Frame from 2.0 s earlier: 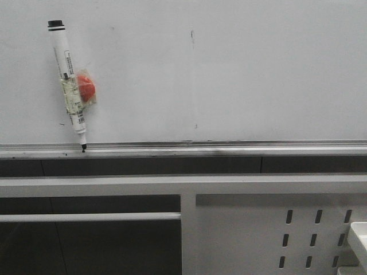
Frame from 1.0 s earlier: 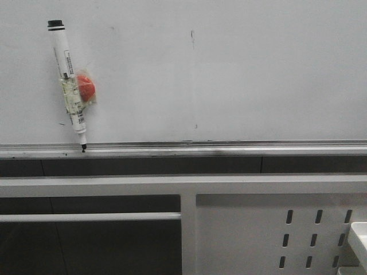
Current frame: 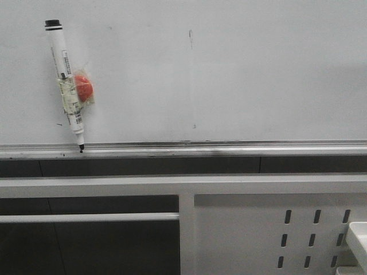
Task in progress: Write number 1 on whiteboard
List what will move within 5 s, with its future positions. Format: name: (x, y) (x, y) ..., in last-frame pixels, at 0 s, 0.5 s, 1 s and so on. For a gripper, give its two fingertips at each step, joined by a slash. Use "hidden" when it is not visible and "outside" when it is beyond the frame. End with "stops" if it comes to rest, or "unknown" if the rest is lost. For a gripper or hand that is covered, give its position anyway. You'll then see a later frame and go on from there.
white marker with taped red magnet: (69, 85) (69, 85) (69, 85) (69, 85) (69, 85) (69, 85) (70, 85) (97, 85) (143, 90) (161, 99) (157, 93)
left gripper: outside outside outside outside (63, 107)/(37, 100) (85, 112)/(25, 99) (96, 119)/(56, 108) (118, 127)/(92, 119) (148, 142)/(128, 125) (142, 149)/(126, 117) (144, 140)/(127, 108)
right gripper: outside outside outside outside outside outside outside outside outside (203, 52)/(197, 37) (152, 74)/(160, 65)

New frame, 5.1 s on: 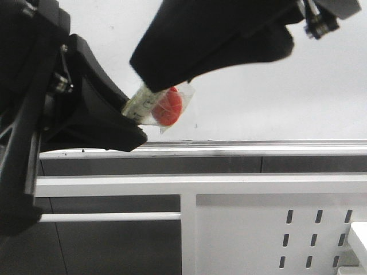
white marker with taped red magnet: (157, 92) (152, 90) (206, 47) (263, 11) (262, 2) (235, 6) (224, 34) (215, 88) (191, 103) (161, 59) (131, 46)
left gripper: (144, 138)/(127, 107) (139, 138)/(126, 82) outside outside outside outside outside outside outside (43, 119)/(26, 76) (113, 116)/(96, 83)
right gripper: (143, 78)/(154, 70) (146, 68)/(159, 62) (221, 19)/(231, 12) outside outside outside (236, 10)/(245, 6) (213, 71)/(226, 65) (186, 82)/(201, 77) (153, 32)/(170, 26) (124, 15)/(143, 8)

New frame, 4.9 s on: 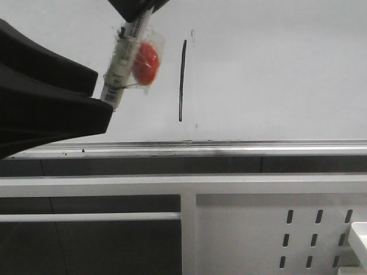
white marker with taped red magnet: (131, 46) (130, 45) (128, 45) (114, 48) (82, 54) (49, 59) (44, 85) (49, 73) stops
left gripper: (110, 117)/(95, 82) (127, 113)/(103, 85) (129, 107)/(106, 87) (120, 106)/(96, 90) (95, 104)/(72, 95) (71, 103)/(48, 100) (62, 120)/(37, 117) (67, 111)/(42, 107) (65, 116)/(39, 112) (60, 127)/(33, 123) (27, 143)/(5, 138)

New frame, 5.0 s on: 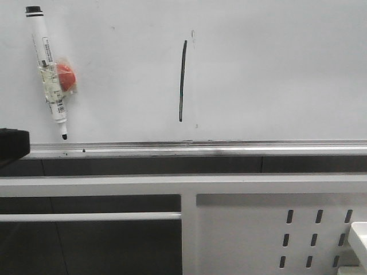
left gripper: (27, 143)/(5, 137) (54, 146)/(36, 141) (106, 129)/(86, 121) outside outside outside outside outside outside outside outside

